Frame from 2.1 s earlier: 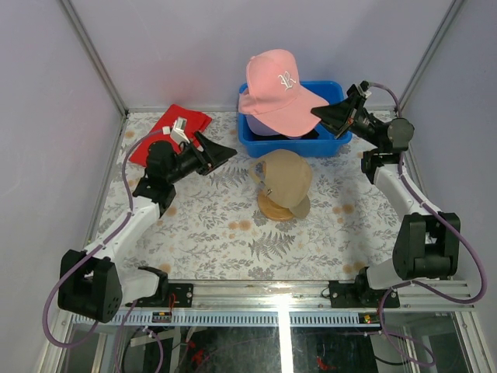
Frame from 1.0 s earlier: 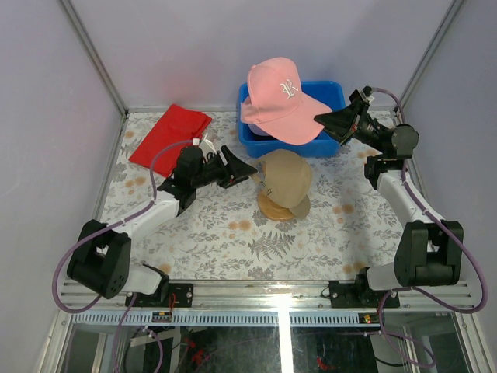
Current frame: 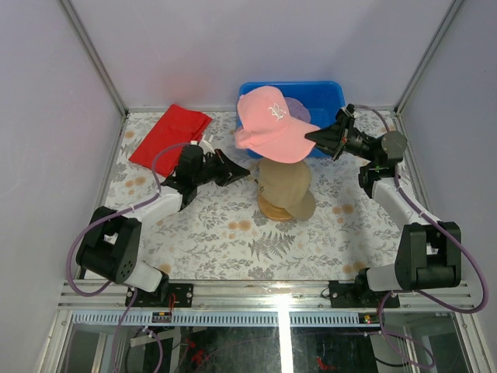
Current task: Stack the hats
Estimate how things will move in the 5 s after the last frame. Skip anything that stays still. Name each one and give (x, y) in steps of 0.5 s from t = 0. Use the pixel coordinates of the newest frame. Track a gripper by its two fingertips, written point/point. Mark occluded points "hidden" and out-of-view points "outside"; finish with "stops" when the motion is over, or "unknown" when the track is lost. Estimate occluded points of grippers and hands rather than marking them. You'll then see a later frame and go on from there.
pink cap: (273, 126) (265, 148) (272, 169) (270, 176) (269, 183) stops
tan cap: (285, 184) (280, 186) (277, 196) (272, 197) (268, 195) stops
robot's left gripper: (248, 171)/(248, 170) (236, 168)/(236, 168) (235, 169)/(235, 169) (234, 172)/(234, 171) (231, 184)/(231, 184) (220, 171)/(224, 166) (217, 173)/(221, 165) (222, 170)/(228, 162) (230, 174)/(235, 168) (233, 172)/(233, 172) (228, 185)/(230, 183)
robot's right gripper: (305, 138)/(305, 138) (296, 155)/(296, 155) (301, 179)/(301, 179) (304, 189)/(304, 190) (303, 202)/(303, 202) (303, 193)/(303, 194) (303, 194)/(303, 194) stops

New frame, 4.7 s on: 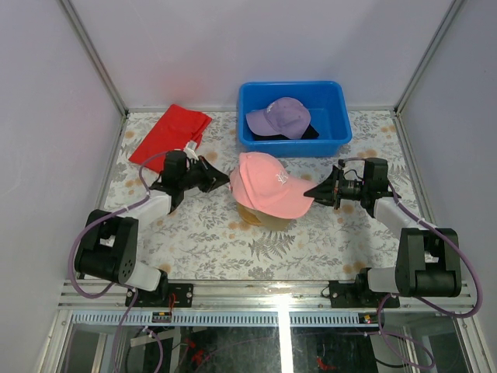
robot's left gripper: (232, 178)/(232, 178) (213, 176)/(216, 171) (222, 168)/(225, 161) (233, 173)/(237, 166) (238, 173)/(239, 171) (231, 172)/(231, 172) (223, 182)/(225, 176) (227, 167)/(228, 157) (228, 176)/(230, 166) (234, 179)/(236, 172) (242, 174)/(243, 169)

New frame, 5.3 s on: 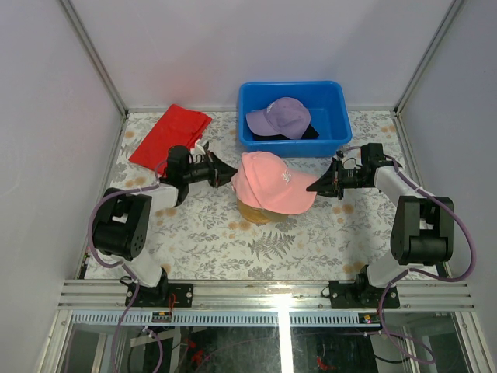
robot's left gripper: (243, 172)/(243, 172) (230, 183)/(230, 183) (230, 191)/(230, 191) (228, 201)/(228, 201) (220, 170)/(222, 161) (227, 183)/(231, 171) (233, 187)/(238, 175) (236, 187)/(242, 175) (240, 185)/(243, 177) (243, 181)/(243, 181) (243, 186)/(243, 186)
robot's right gripper: (308, 191)/(308, 191) (308, 192)/(308, 192) (308, 195)/(308, 195) (310, 194)/(313, 199) (313, 197)/(318, 203) (313, 198)/(318, 203) (314, 198)/(318, 204) stops

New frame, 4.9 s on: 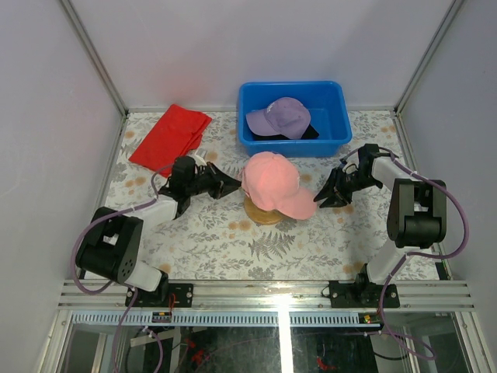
purple cap: (280, 119) (280, 119) (280, 119) (280, 119) (280, 119) (280, 118) (281, 115) (296, 103) (307, 97) (293, 109) (290, 93)
robot's left gripper: (243, 183)/(243, 183) (243, 190)/(243, 190) (241, 198)/(241, 198) (233, 194)/(236, 189) (220, 188)/(225, 177) (216, 183)/(221, 172) (212, 165)/(217, 155) (218, 106)/(222, 99) (247, 97)/(250, 89) (240, 124)/(239, 111) (249, 120)/(240, 104)
robot's right gripper: (314, 200)/(320, 206) (315, 199)/(322, 206) (330, 161)/(338, 166) (319, 124)/(334, 132) (299, 112)/(318, 120) (295, 109)/(312, 118) (289, 114)/(293, 117) (300, 91)/(300, 91) (307, 79)/(307, 79) (297, 89)/(297, 89) (305, 68)/(305, 68)

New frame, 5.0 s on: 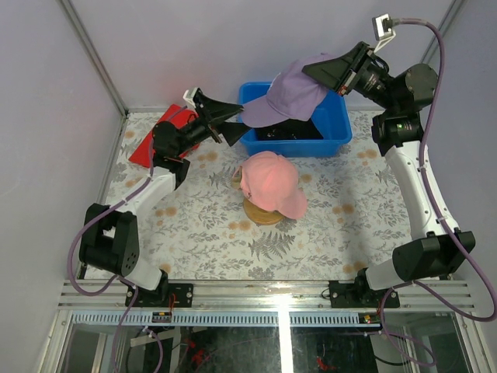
purple cap: (290, 93) (288, 103) (290, 102) (289, 87) (285, 74) (288, 77) (285, 85) (291, 86) (309, 78) (303, 76) (296, 89)
robot's left gripper: (249, 120)/(240, 104) (255, 116)/(248, 104) (259, 104)/(259, 104) (251, 84)/(251, 84) (247, 82)/(247, 82) (255, 89)/(255, 89) (257, 101)/(257, 101) (255, 106)/(255, 106) (238, 111)/(220, 95) (259, 121)/(242, 106) (266, 112)/(247, 98)
robot's right gripper: (305, 67)/(305, 67) (302, 78)/(302, 78) (300, 86)/(303, 86) (324, 96)/(341, 104) (300, 118)/(307, 131) (279, 109)/(283, 119) (273, 112)/(273, 113) (278, 113)/(278, 113) (303, 105)/(303, 105) (306, 102)/(306, 102) (303, 118)/(303, 118)

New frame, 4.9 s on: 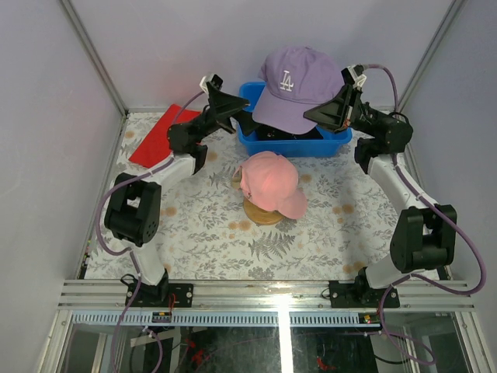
purple cap: (297, 89) (290, 95) (286, 81) (255, 56) (257, 77) (256, 82) (249, 83) (248, 87) (273, 85) (283, 88) (278, 99)
robot's left gripper: (264, 112)/(245, 97) (266, 109)/(266, 109) (266, 97)/(266, 97) (257, 79)/(257, 79) (262, 100)/(262, 100) (263, 106)/(263, 106) (260, 106)/(260, 106) (260, 108)/(260, 108) (270, 133)/(272, 129) (250, 136)/(251, 129) (255, 129)/(252, 121)
robot's right gripper: (304, 116)/(304, 116) (300, 126)/(300, 126) (301, 122)/(299, 127) (297, 136)/(296, 143) (283, 124)/(281, 130) (279, 119)/(276, 125) (275, 116)/(273, 119) (275, 112)/(274, 113) (294, 107)/(294, 107) (313, 107)/(313, 107) (309, 116)/(309, 116)

